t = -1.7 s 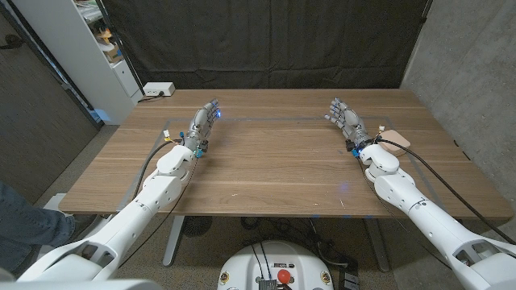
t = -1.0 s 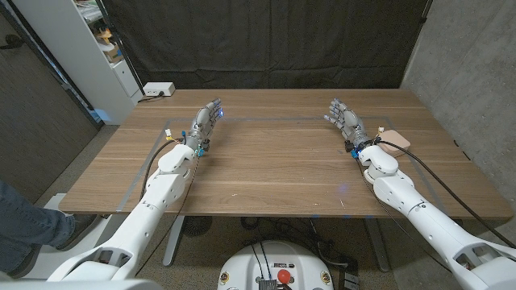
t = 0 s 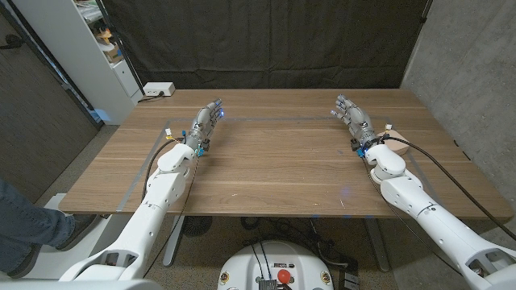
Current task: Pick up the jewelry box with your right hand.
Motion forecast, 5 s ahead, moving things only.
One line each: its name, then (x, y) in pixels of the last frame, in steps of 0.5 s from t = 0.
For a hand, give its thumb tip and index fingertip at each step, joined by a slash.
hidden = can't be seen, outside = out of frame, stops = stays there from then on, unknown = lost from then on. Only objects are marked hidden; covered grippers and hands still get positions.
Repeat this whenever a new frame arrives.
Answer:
right robot hand: (330, 112)/(339, 95) (337, 111)/(346, 94) (344, 109)/(352, 93) (351, 108)/(356, 93) (355, 107)/(360, 93) (356, 106)/(362, 93) (357, 105)/(365, 93) (358, 105)/(367, 93) (359, 107)/(368, 93) stops

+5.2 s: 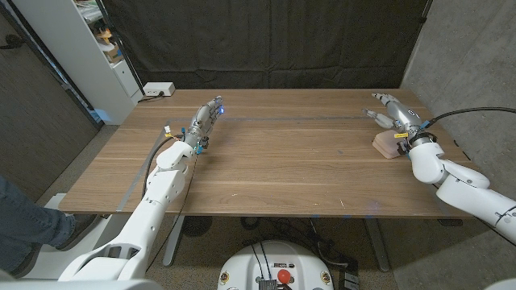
right robot hand: (363, 110)/(372, 94) (368, 114)/(375, 96) (371, 117)/(377, 98) (373, 120)/(380, 101) (373, 124)/(380, 103) (373, 128)/(380, 106) (373, 132)/(380, 110) (372, 137)/(380, 112) (372, 140)/(380, 115) (373, 142)/(383, 118) (375, 144)/(385, 121)

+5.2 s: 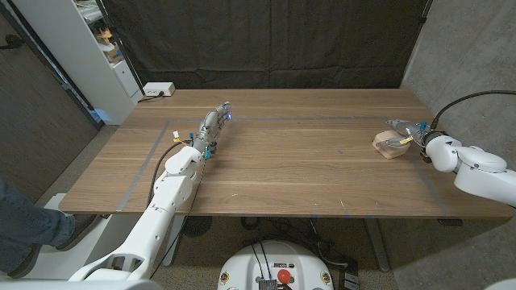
pale pink jewelry box: (391, 144) (391, 144) (391, 144) (392, 144) (393, 143) (393, 143) (393, 143) (393, 141) (392, 139) (393, 134) (394, 128)
right robot hand: (376, 144)/(385, 122) (377, 145)/(386, 123) (377, 147)/(387, 125) (377, 151)/(388, 127) (378, 151)/(387, 127) (378, 150)/(386, 127) (378, 149)/(386, 127) (377, 147)/(385, 125) (377, 145)/(384, 123) (378, 140)/(385, 118) (379, 134)/(388, 110)

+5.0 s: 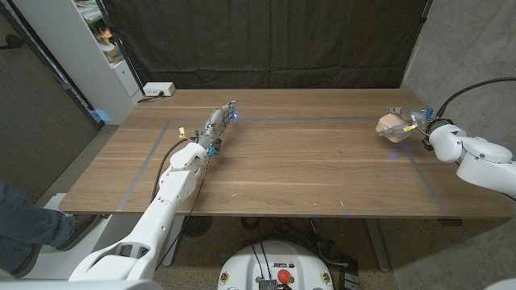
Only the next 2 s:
pale pink jewelry box: (394, 128) (395, 123) (397, 117) (398, 112) (401, 106)
right robot hand: (379, 134)/(388, 110) (380, 129)/(388, 105) (381, 124)/(388, 100) (383, 119)/(389, 94) (385, 114)/(393, 89)

